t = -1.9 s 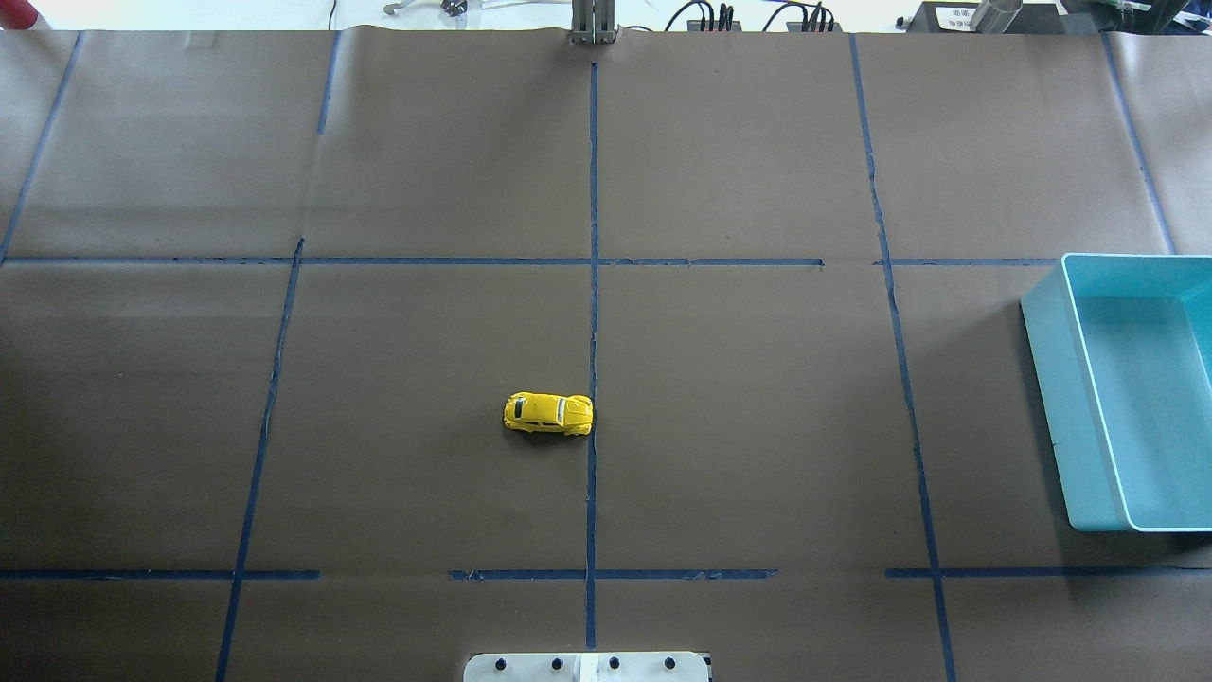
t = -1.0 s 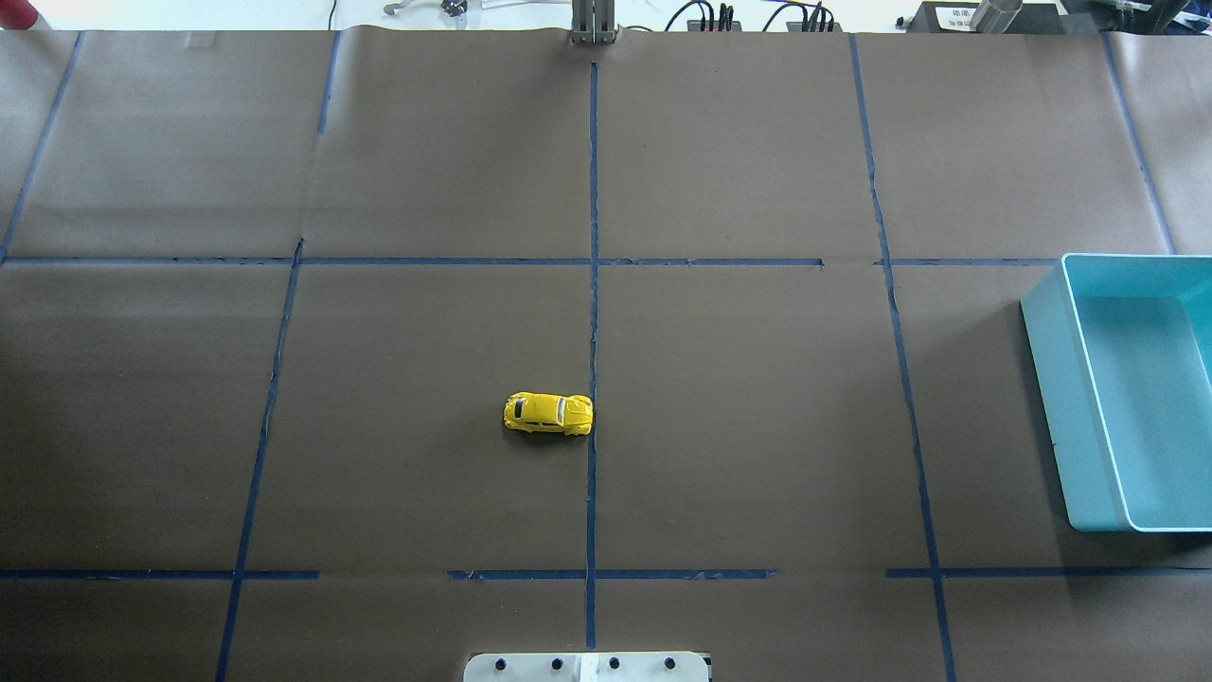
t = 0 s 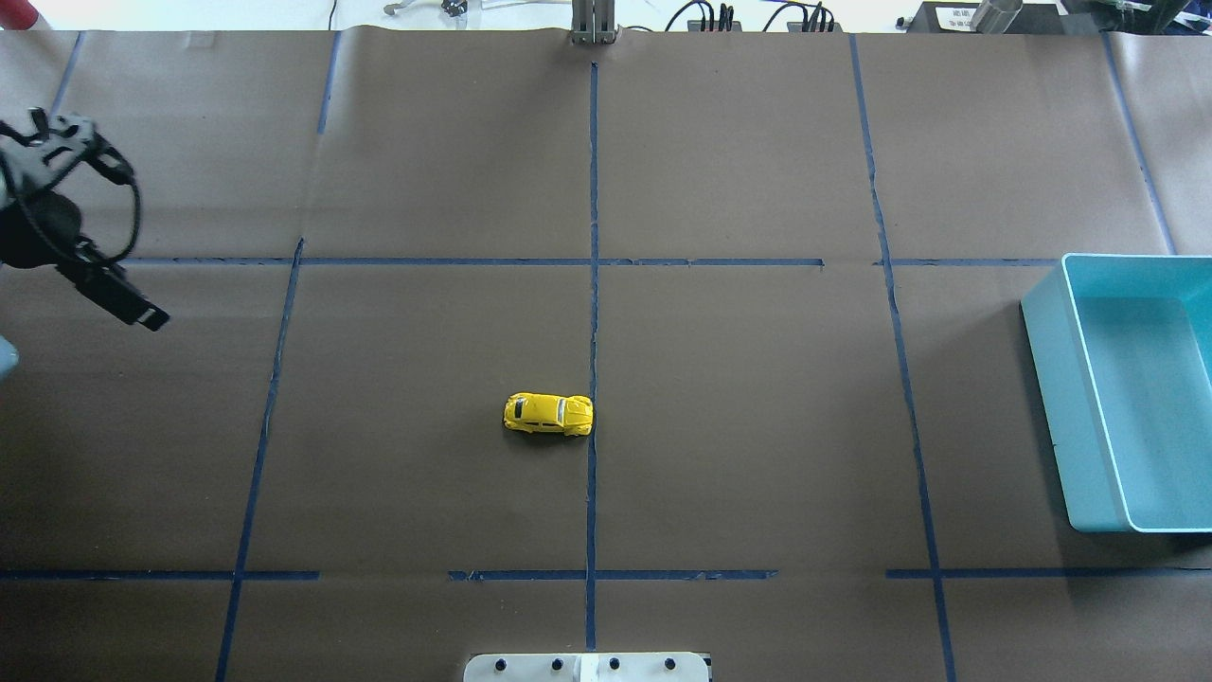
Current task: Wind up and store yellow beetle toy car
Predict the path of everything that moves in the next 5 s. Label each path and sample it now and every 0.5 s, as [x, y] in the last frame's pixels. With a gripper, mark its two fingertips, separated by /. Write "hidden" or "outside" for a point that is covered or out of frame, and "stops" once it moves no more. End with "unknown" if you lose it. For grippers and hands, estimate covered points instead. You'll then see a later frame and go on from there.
robot's left gripper: [98, 276]/[139, 317] [303, 297]/[328, 352] [448, 363]/[465, 433] [509, 379]/[523, 453] [516, 369]/[510, 445] [504, 353]/[484, 426] [541, 363]/[527, 435] [572, 390]/[561, 461] [575, 382]/[563, 452] [579, 385]/[568, 451] [579, 402]/[573, 440]

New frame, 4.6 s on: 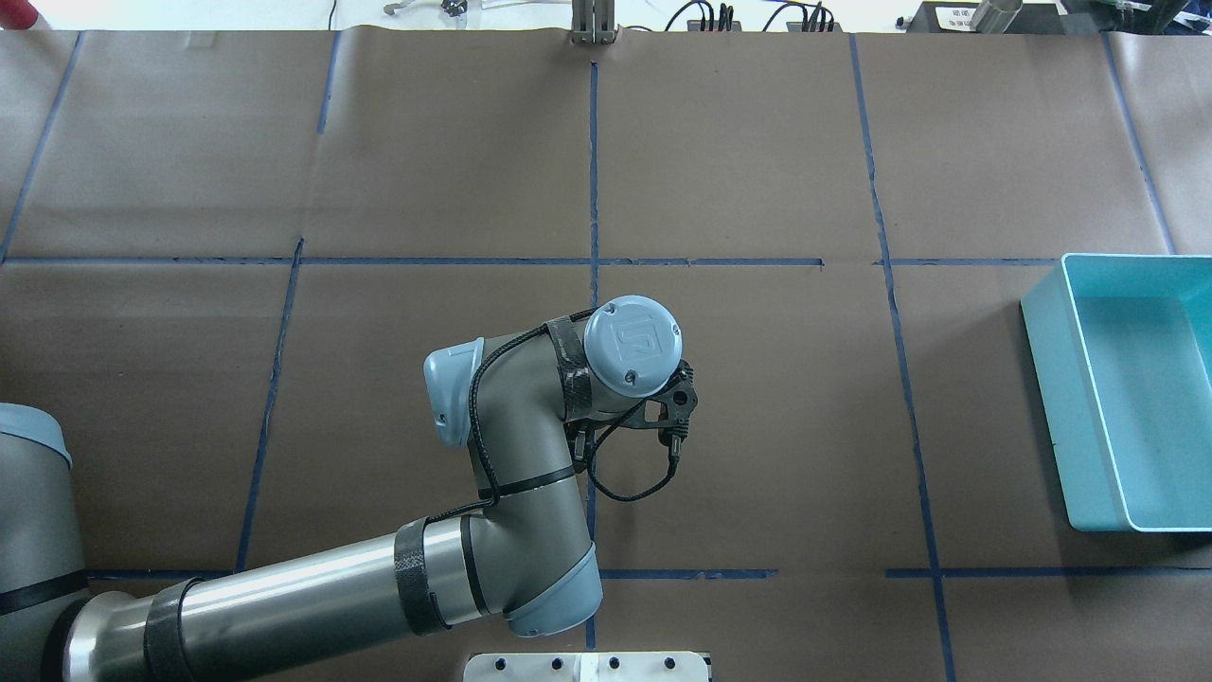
yellow beetle toy car: hidden hidden [566, 400] [582, 361] [595, 356] [596, 356] [594, 356] [587, 356] [577, 355] [568, 354] [559, 356]
robot's left gripper: [579, 389]/[569, 449] [580, 401]/[574, 439] [584, 368]/[579, 406] [607, 341]/[606, 380] [622, 338]/[621, 376] [624, 338]/[622, 375] [622, 337]/[620, 374] [615, 339]/[613, 376] [606, 342]/[605, 378] [597, 338]/[595, 374] [588, 341]/[586, 377]

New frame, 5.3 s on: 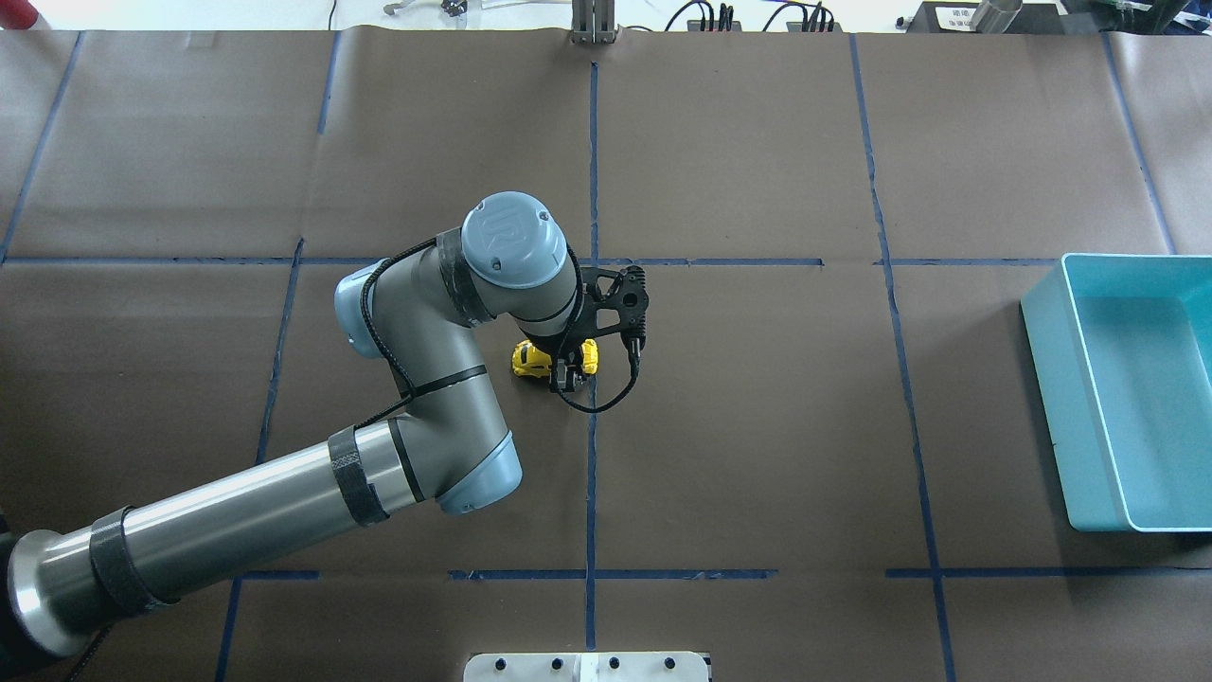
yellow beetle toy car: [555, 358] [544, 359] [533, 361] [522, 363] [514, 365] [501, 369] [490, 370] [479, 370] [469, 371] [468, 371] [592, 370]
robot's left gripper: [582, 344]/[581, 380] [570, 346]/[569, 381] [560, 347]/[558, 382] [552, 347]/[550, 383] [544, 350]/[542, 385] [529, 355]/[527, 391] [521, 357]/[518, 392] [510, 354]/[508, 390] [500, 357]/[498, 393] [498, 357]/[496, 394] [499, 343]/[493, 407]

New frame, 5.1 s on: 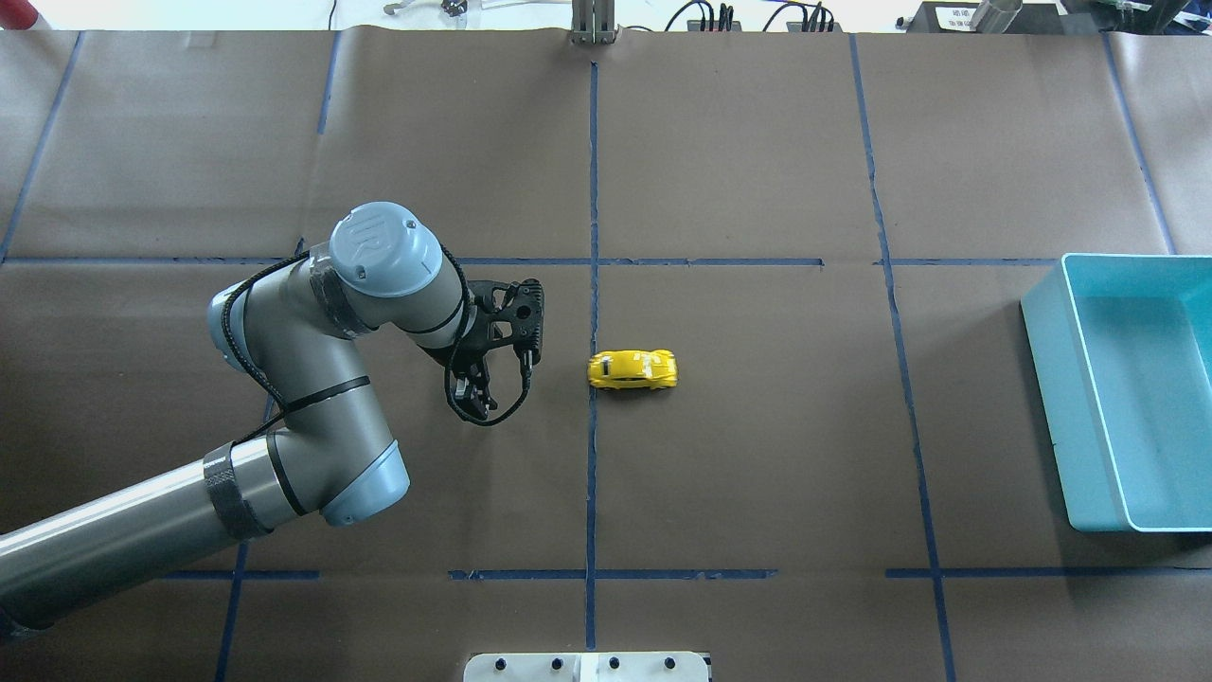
yellow beetle toy car: [633, 369] [780, 366] [977, 357] [987, 356] stops
robot's left gripper: [499, 343]/[493, 407] [497, 340]/[492, 405] [495, 335]/[490, 400] [459, 293]/[456, 358] [356, 237]/[362, 300] [202, 227]/[217, 282] [30, 224]/[60, 274] outside outside outside outside
robot's right gripper: outside outside outside outside outside outside [1205, 290]/outside [1126, 325]/[1177, 274] [1062, 369]/[1086, 301] [1012, 375]/[1009, 302] [1008, 379]/[994, 309]

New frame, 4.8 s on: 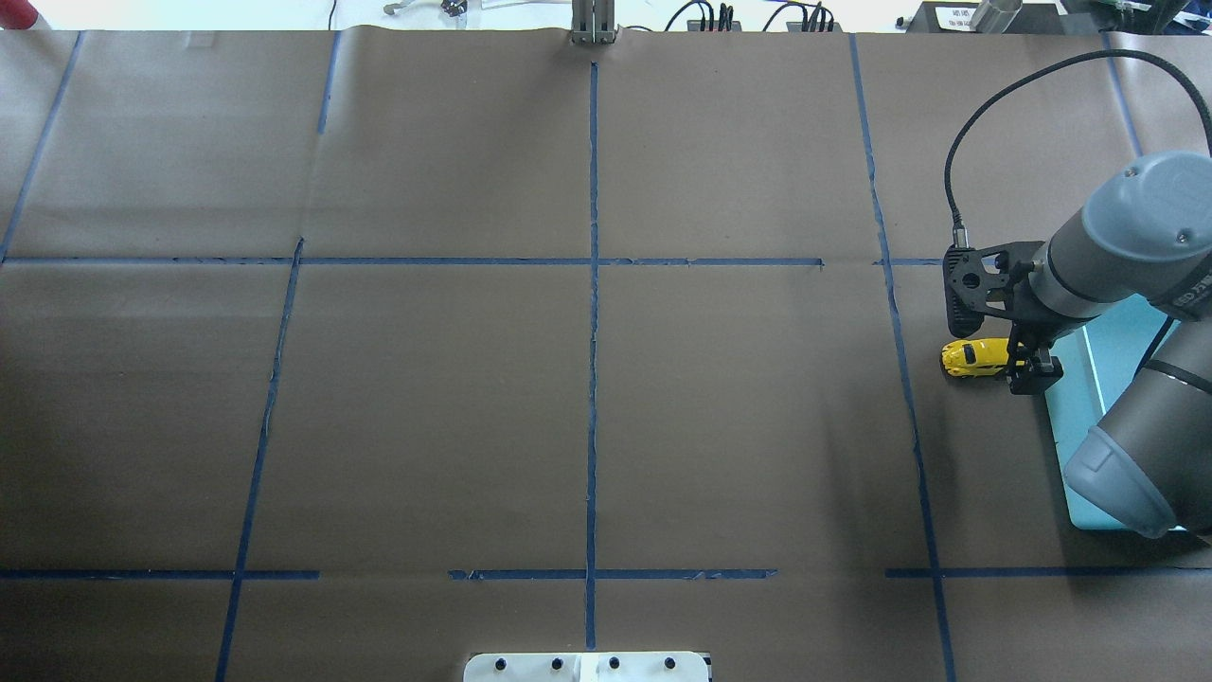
yellow beetle toy car: [987, 356] [987, 356] [987, 356] [987, 356] [987, 356] [992, 353] [1025, 335] [1091, 350] [1163, 373] [1162, 393] [1157, 399]
robot's right gripper: [1008, 378]/[996, 306] [1003, 379]/[990, 311] [1006, 388]/[993, 323] [1001, 396]/[986, 331] [997, 401]/[983, 342] [991, 375]/[983, 342] [1059, 352]/[1052, 312] outside/[1203, 346] [1194, 391]/[1183, 356] [1171, 413]/[1161, 379] [1168, 417]/[1158, 383]

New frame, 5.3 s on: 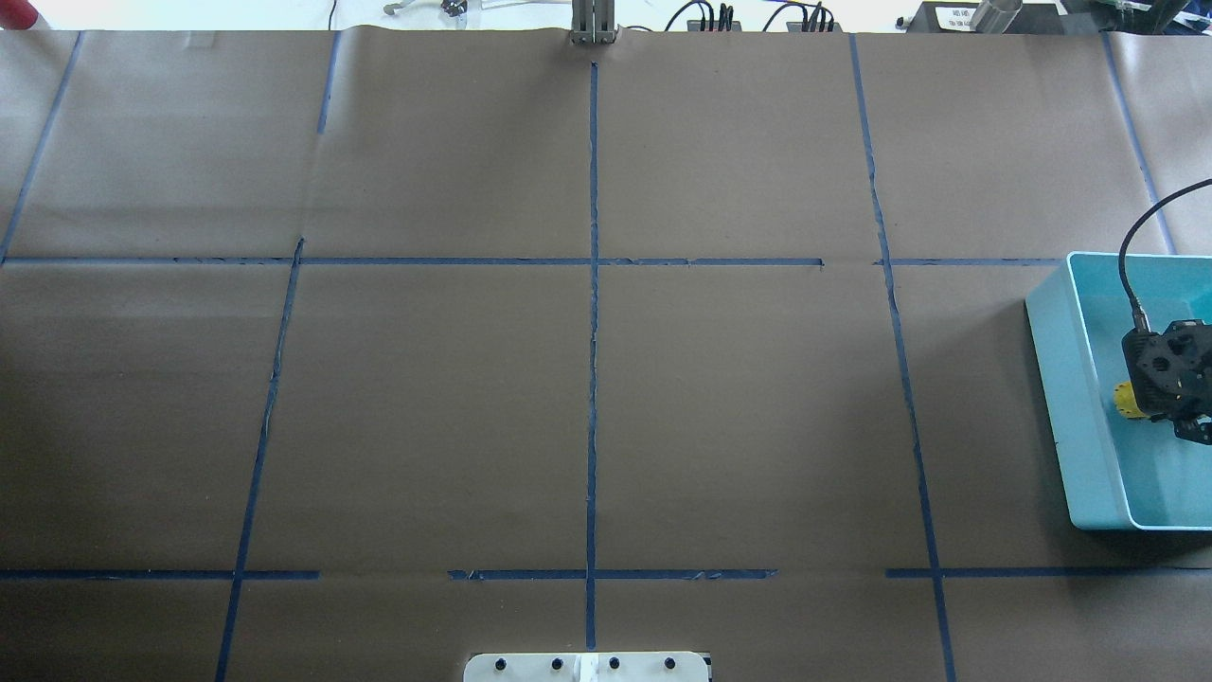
robot's right gripper: [1170, 420]/[1159, 386] [1169, 421]/[1159, 387] [1176, 436]/[1155, 366] outside/[1204, 348] outside outside outside outside outside outside outside

